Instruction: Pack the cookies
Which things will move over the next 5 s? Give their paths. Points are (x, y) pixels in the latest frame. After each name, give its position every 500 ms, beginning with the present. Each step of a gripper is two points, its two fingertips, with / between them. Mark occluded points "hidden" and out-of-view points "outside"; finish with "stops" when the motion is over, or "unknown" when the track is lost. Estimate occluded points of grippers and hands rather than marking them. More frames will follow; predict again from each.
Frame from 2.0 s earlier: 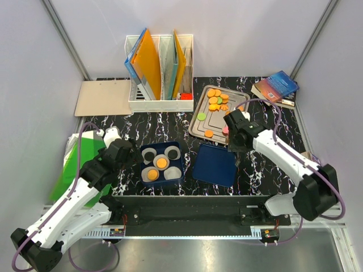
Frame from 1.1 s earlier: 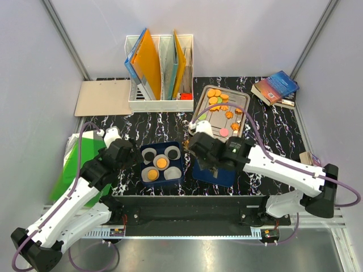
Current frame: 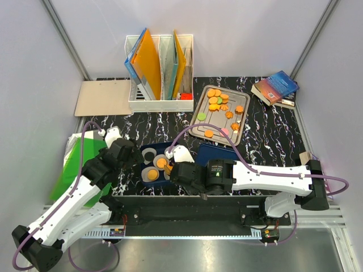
orange fish-shaped cookie: (168, 169) hidden hidden (178, 170) stops
blue square tin lid: (215, 165) (215, 165) (215, 165) (215, 165) (215, 165) (215, 165) (215, 165) (215, 165) (214, 163) (213, 157) (212, 152)
thin dark tongs: (187, 183) (188, 183) (189, 181) (209, 156) (250, 134) (259, 134) stops
robot's right gripper: (186, 184)/(191, 180) (187, 184)/(192, 181) (185, 184)/(194, 176) (216, 148)/(222, 147) (251, 139)/(256, 141) (252, 135)/(261, 141) (235, 128)/(248, 134) (232, 159)/(241, 164) (231, 163)/(233, 165) (234, 165)/(234, 165) (237, 151)/(237, 151)

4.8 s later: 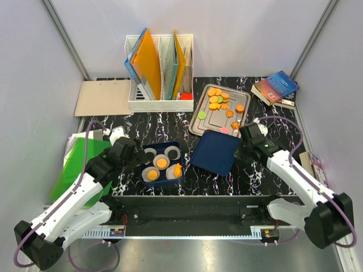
blue square tin lid: (216, 152) (207, 151) (198, 148) (191, 149) (188, 151) (171, 138) (162, 134) (169, 138) (174, 142) (174, 143) (176, 145)
robot's left gripper: (125, 162)/(145, 155) (141, 146)/(159, 142) (167, 138)/(180, 138) (177, 141)/(184, 141) (179, 142)/(180, 143) (164, 123)/(166, 124) (157, 126)/(159, 127) (175, 137)/(176, 138) (183, 143)/(184, 144) (185, 145)/(185, 146) (185, 146)/(186, 147)
robot's right gripper: (236, 156)/(236, 156) (230, 152)/(230, 152) (222, 149)/(222, 149) (215, 149)/(215, 149) (214, 149)/(216, 149) (217, 141)/(226, 143) (208, 133)/(218, 136) (203, 123)/(214, 126) (199, 124)/(210, 127) (189, 129)/(195, 131) (185, 131)/(188, 134)

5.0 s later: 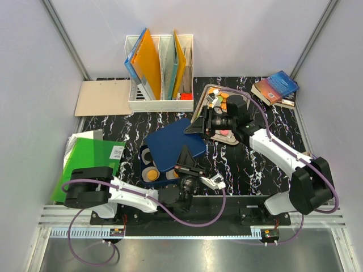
blue square tin lid: (176, 145) (176, 145) (180, 142) (189, 129) (198, 118) (205, 114) (205, 115) (204, 120) (203, 124) (187, 141) (183, 142)
robot's left gripper: (186, 146)/(186, 147) (186, 146)/(186, 147) (185, 144)/(186, 148) (177, 143)/(180, 149) (162, 140)/(170, 148) (146, 134)/(161, 142) (108, 124)/(135, 122) (111, 78)/(138, 69) (117, 113)/(134, 104) (133, 141)/(137, 138) (135, 160)/(136, 160)
robot's right gripper: (185, 132)/(188, 134) (185, 133)/(187, 134) (189, 130)/(190, 130) (200, 118)/(201, 118) (208, 105)/(209, 106) (213, 100)/(213, 101) (213, 103)/(213, 103) (212, 105)/(213, 105) (211, 110)/(211, 110) (193, 126)/(193, 127) (190, 129)/(190, 129)

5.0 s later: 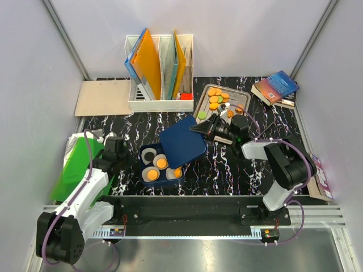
blue square tin lid: (183, 142) (182, 148) (181, 159) (180, 160) (173, 158) (171, 158) (171, 157) (173, 155) (176, 154) (183, 155) (185, 155)
blue cookie tin with paper cups: (162, 164) (162, 164) (162, 164) (163, 163) (163, 161) (163, 161) (164, 160) (167, 159) (175, 157) (183, 157) (185, 158)
robot's left gripper: (135, 160)/(136, 160) (138, 161)/(138, 160) (140, 163)/(140, 163) stops
robot's right gripper: (190, 129)/(190, 129) (190, 135)/(190, 136) (187, 144)/(187, 145) (187, 146)/(188, 146) (182, 144)/(182, 144) (178, 143)/(178, 146) (177, 142)/(181, 146) (177, 141)/(184, 144) (181, 142)/(190, 145) (188, 145)/(198, 147) (195, 144)/(206, 145)

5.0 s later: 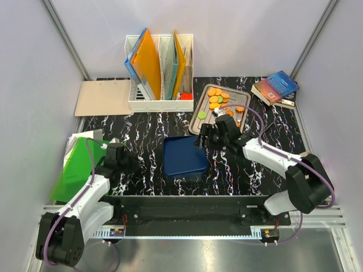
robot's left gripper: (142, 163)/(142, 163) (143, 163)/(143, 163) (143, 163)/(143, 163) (143, 163)/(144, 163) (145, 164)/(145, 164) (146, 165)/(146, 165) (148, 165)/(148, 165) (155, 164)/(155, 164) (160, 163)/(160, 163) stops
robot's right gripper: (194, 144)/(206, 146) (205, 147)/(211, 148) (207, 155)/(212, 156) (209, 145)/(209, 145) (204, 163)/(204, 163) (203, 162)/(203, 162) (213, 154)/(213, 154) (213, 161)/(213, 161) (206, 158)/(206, 158) (204, 157)/(204, 157) (208, 156)/(208, 156)

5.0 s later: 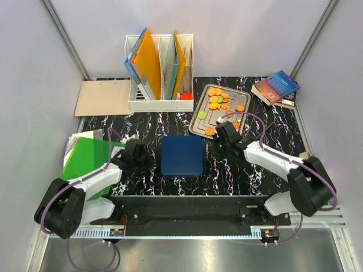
robot's left gripper: (158, 163)/(158, 163) (157, 163)/(157, 163) (157, 162)/(157, 162) (157, 162)/(157, 162) (156, 163)/(156, 163) (143, 159)/(144, 159) (151, 143)/(159, 137) (168, 134)/(171, 132) (171, 135)/(171, 135) (165, 127)/(168, 125) (136, 136)/(153, 128)
robot's right gripper: (210, 156)/(210, 156) (212, 178)/(212, 178) (202, 175)/(202, 175) (201, 172)/(201, 172) (204, 169)/(204, 169) (193, 152)/(193, 152) (182, 146)/(182, 146) (180, 145)/(180, 145) (180, 145)/(180, 145) (186, 136)/(186, 136) (200, 132)/(212, 131)

